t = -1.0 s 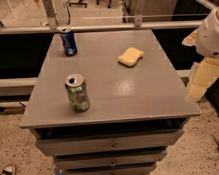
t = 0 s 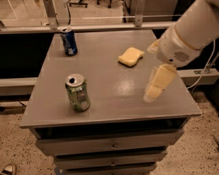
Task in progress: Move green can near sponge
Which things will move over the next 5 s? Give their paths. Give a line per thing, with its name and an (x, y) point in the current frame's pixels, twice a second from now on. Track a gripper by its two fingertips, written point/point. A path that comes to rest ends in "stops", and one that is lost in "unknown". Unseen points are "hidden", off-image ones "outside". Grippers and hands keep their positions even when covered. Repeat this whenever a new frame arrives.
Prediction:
green soda can: (78, 93) (78, 93) (78, 93) (78, 93) (78, 93) (93, 86) (108, 78) (124, 70) (142, 60) (139, 57) (137, 55)
robot gripper: (148, 99)/(148, 50) (116, 102)/(120, 56) (90, 107)/(99, 63) (76, 112)/(86, 70) (65, 112)/(75, 75) (82, 101)/(91, 68) (99, 90)/(106, 62) (116, 79)/(123, 55) (133, 69)/(139, 47) (131, 64)/(137, 46) (129, 61)/(136, 45)

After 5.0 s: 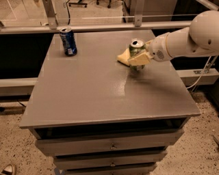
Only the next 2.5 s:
robot gripper: (129, 61)/(136, 45) (128, 62)/(136, 47) (128, 66)/(136, 48) (127, 73)/(145, 46) (144, 77)/(163, 46) (162, 81)/(178, 47)

